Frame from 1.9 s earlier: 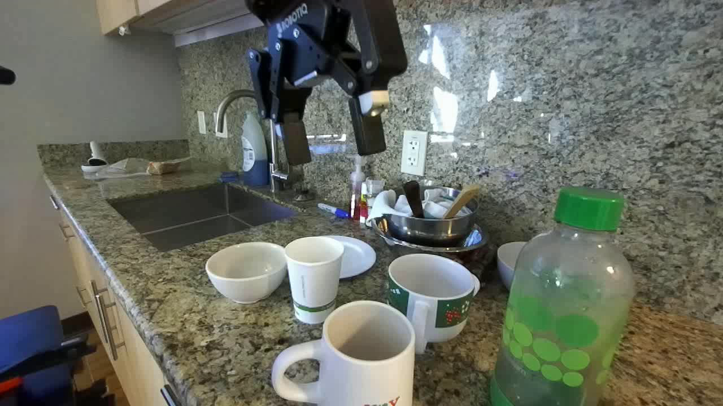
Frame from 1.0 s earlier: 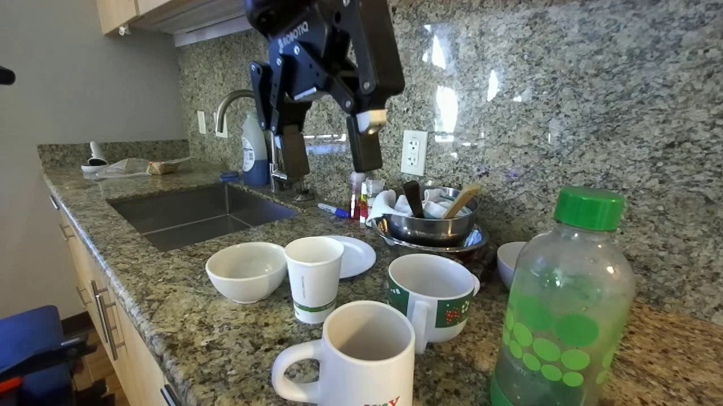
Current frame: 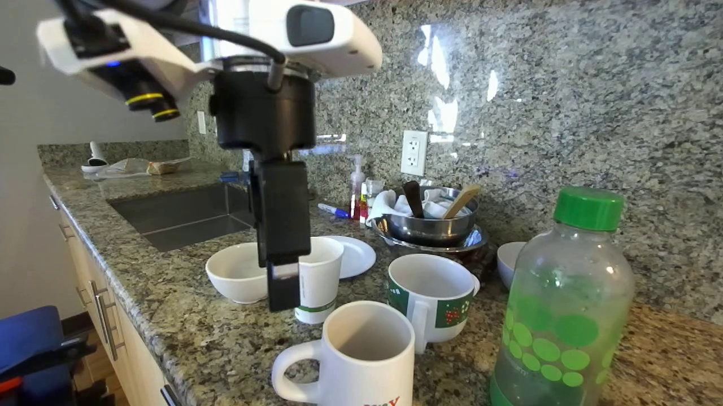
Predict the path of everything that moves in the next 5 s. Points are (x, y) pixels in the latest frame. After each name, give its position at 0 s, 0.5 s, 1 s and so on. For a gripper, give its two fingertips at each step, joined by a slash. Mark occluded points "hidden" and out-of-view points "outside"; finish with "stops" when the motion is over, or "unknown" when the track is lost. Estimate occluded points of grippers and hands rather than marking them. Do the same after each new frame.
white JOY mug: (358, 367) (358, 367) (358, 367) (358, 367) (358, 367) (358, 366) (359, 364) (368, 358) (380, 349) (385, 344) (376, 346)
gripper: (284, 305)/(269, 266) (266, 344)/(263, 290) (286, 349)/(283, 291) (279, 379)/(282, 314) (278, 397)/(281, 328) (287, 389)/(288, 351) (290, 379)/(290, 362) (303, 369)/(301, 353) (333, 340)/(329, 327) (343, 324)/(338, 312) (338, 327)/(333, 315)

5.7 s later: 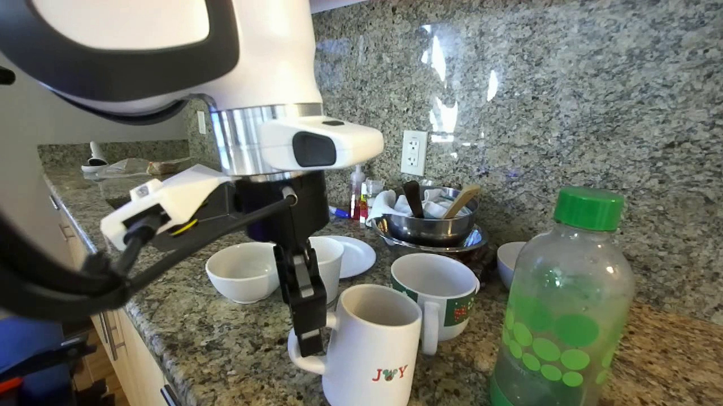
white JOY mug: (365, 350) (362, 350) (360, 350) (357, 351) (357, 351) (361, 352) (371, 346) (392, 333) (402, 305) (411, 255) (406, 214)
gripper: (311, 349)/(307, 336) (302, 362)/(297, 343) (302, 376)/(288, 327) (311, 382)/(294, 328) (312, 383)/(303, 353) (314, 370)/(312, 365) (326, 361)/(324, 358) (348, 345)/(347, 342) (354, 318)/(352, 316) (369, 263)/(367, 262) (370, 225)/(368, 224)

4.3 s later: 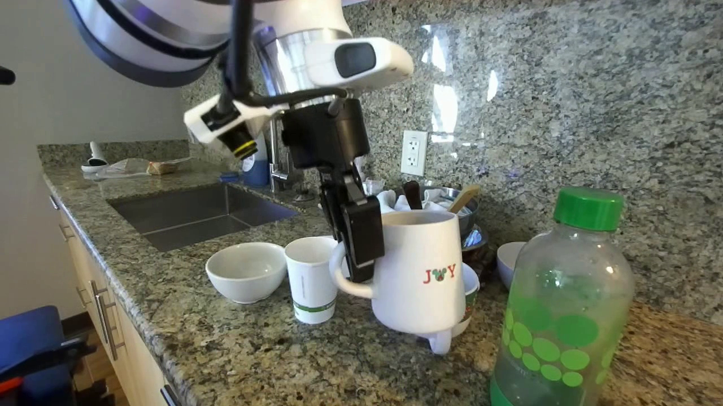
white JOY mug: (410, 271) (413, 224) (389, 196) (364, 194) (348, 202) (333, 210) (329, 222) (328, 234) (330, 239) stops
light wooden utensil: (459, 204) (459, 204) (451, 204) (415, 204) (398, 205) (384, 205) stops
dark wooden utensil: (415, 201) hidden hidden hidden hidden (355, 187) stops
gripper: (364, 281)/(362, 280) (373, 236)/(371, 235) (356, 209)/(354, 208) (338, 204)/(336, 204) (323, 210)/(321, 209) (310, 219)/(308, 218) (310, 234)/(308, 233) (307, 246)/(305, 246) (312, 249)/(310, 248) (316, 248)/(311, 246) (329, 246)/(305, 235)

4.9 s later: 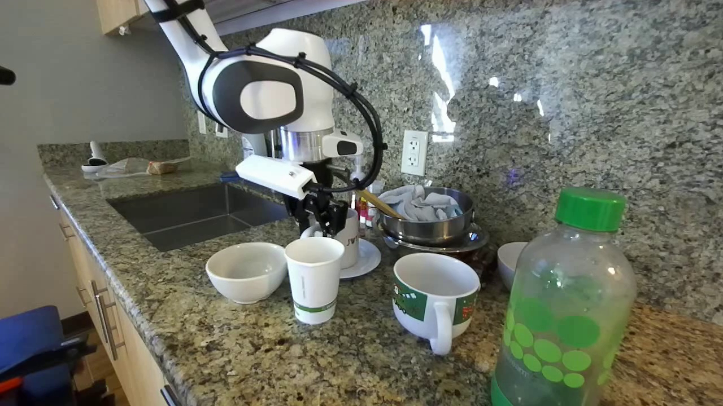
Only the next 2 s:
gripper: (328, 246)/(306, 237) (339, 242)/(305, 228) (353, 230)/(317, 217) (361, 208)/(322, 196) (353, 197)/(313, 184)

